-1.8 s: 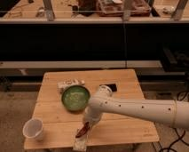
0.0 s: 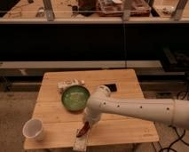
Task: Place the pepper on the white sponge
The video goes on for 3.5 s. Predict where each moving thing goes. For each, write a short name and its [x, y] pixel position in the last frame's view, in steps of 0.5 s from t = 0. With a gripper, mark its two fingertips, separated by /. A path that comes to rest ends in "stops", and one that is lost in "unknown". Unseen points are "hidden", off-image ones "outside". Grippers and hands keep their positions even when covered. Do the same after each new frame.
dark red pepper: [84, 130] [84, 130] [81, 138] [80, 139] [80, 139] [86, 142] [91, 144] [92, 144]
robot's right gripper: [88, 126]/[83, 121] [87, 125]/[84, 122] [83, 130]/[82, 130] [85, 134]/[78, 129] [90, 137]/[73, 126] [90, 137]/[74, 125] [91, 136]/[74, 125] [92, 136]/[78, 122]

